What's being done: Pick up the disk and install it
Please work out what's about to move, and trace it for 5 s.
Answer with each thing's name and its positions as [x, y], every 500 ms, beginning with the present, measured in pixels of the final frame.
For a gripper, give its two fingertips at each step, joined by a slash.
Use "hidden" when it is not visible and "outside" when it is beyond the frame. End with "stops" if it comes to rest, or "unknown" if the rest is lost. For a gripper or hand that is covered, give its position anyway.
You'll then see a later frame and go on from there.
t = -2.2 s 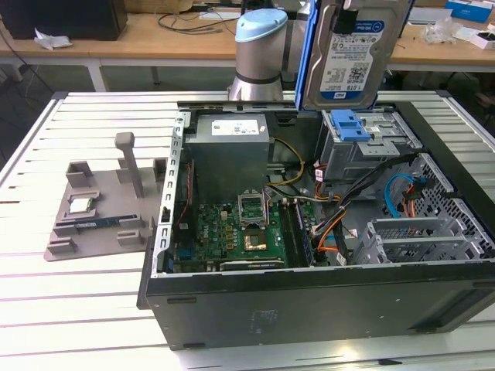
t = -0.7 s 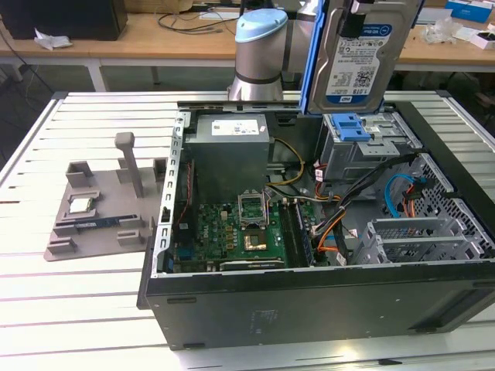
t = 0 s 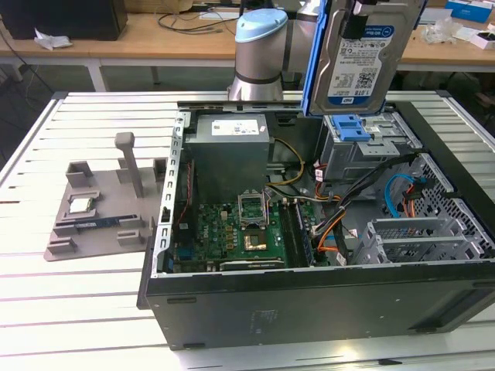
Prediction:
hard disk in blue caddy: [361, 48] [363, 50] [365, 52] [367, 54] [370, 57] [372, 61] [375, 65] [377, 69] [380, 74] [384, 78] [388, 84]
gripper: [348, 31]/[357, 41] [350, 33]/[359, 43] [352, 34]/[361, 45] [354, 36]/[363, 47] [355, 39]/[364, 49] [358, 42]/[368, 53] [361, 46]/[371, 58] [364, 51]/[374, 62] [366, 54]/[377, 66] [369, 57]/[380, 70] [375, 67]/[387, 81]

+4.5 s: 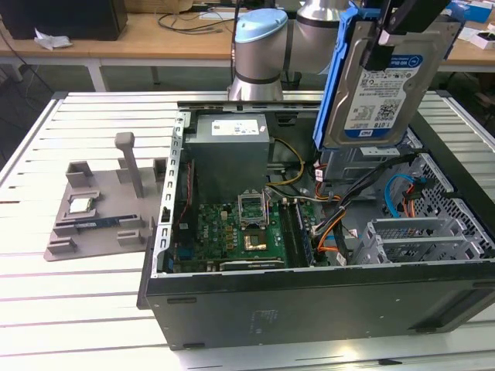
hard disk in blue caddy: [384, 78] [388, 84] [392, 89] [394, 92] [397, 95] [399, 98] [401, 101] [403, 104] [405, 107] [407, 110] [409, 113]
gripper: [369, 57]/[380, 70] [375, 67]/[387, 81] [378, 70]/[389, 85] [379, 73]/[392, 88] [381, 76]/[394, 91] [384, 80]/[396, 95] [385, 83]/[398, 98] [387, 86]/[400, 102] [389, 88]/[402, 104] [390, 91]/[404, 107] [393, 95]/[407, 113]

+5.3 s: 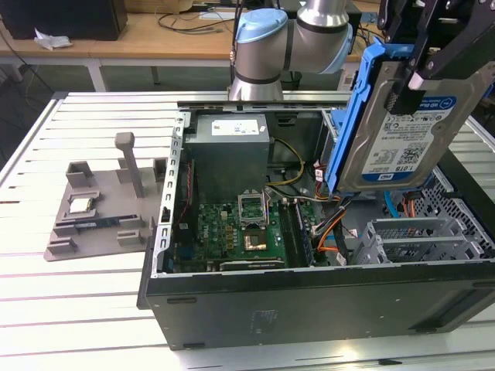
hard disk in blue caddy: [411, 115] [414, 119] [415, 122] [417, 124] [418, 127] [420, 130] [422, 133] [424, 136] [423, 134] [421, 132] [430, 131]
gripper: [394, 97]/[409, 114] [396, 100]/[411, 118] [398, 103]/[413, 121] [400, 105]/[414, 124] [402, 109]/[417, 128] [403, 111]/[419, 131] [406, 115]/[422, 135] [408, 118]/[422, 138] [408, 118]/[422, 138] [405, 112]/[418, 133] [412, 112]/[425, 133]

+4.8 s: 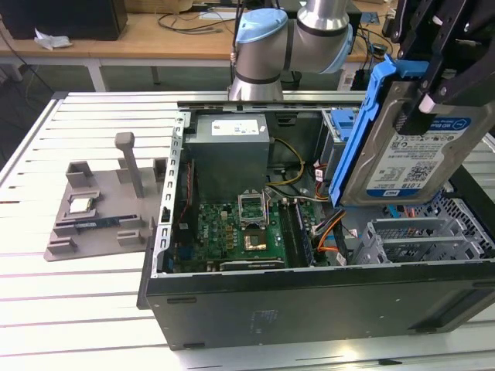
hard disk in blue caddy: [420, 131] [446, 131] [463, 132] [475, 134] [477, 137] [480, 139] [481, 142] [482, 146] [481, 148] stops
gripper: [405, 112]/[418, 133] [424, 112]/[439, 132] [449, 112]/[465, 132] [456, 115]/[472, 136] [460, 118]/[476, 138] [462, 121]/[478, 141] [463, 123]/[479, 143] [463, 127]/[479, 147] [463, 129]/[478, 149] [462, 131]/[478, 151] [462, 133]/[477, 153]

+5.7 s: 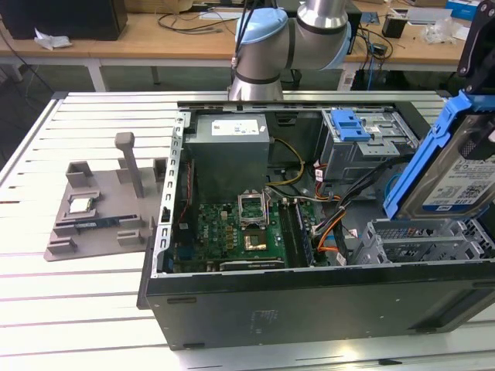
hard disk in blue caddy: [481, 155] [482, 155] [482, 156] [482, 157] [479, 161] [470, 172] [462, 180] [454, 188] [448, 194] [443, 199] [439, 203]
gripper: [461, 136]/[477, 156] [461, 137]/[476, 157] [461, 137]/[477, 157] [461, 137]/[477, 157] [463, 139]/[478, 159] [454, 151]/[467, 171] [445, 161]/[457, 181] [437, 172]/[449, 191] [433, 178]/[444, 197] [429, 184]/[439, 203] [424, 191]/[434, 210]

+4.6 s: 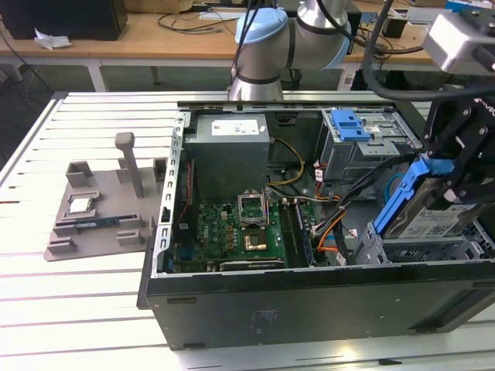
hard disk in blue caddy: [442, 200] [438, 204] [430, 213] [415, 228] [404, 241] stops
gripper: [428, 185]/[439, 204] [423, 192]/[433, 210] [423, 192]/[433, 211] [422, 189]/[435, 213] [422, 189]/[435, 213] [426, 199]/[429, 205] [428, 201]/[428, 202] [428, 201]/[428, 202] [429, 206]/[429, 206] [429, 211]/[429, 211] [430, 216]/[430, 217]

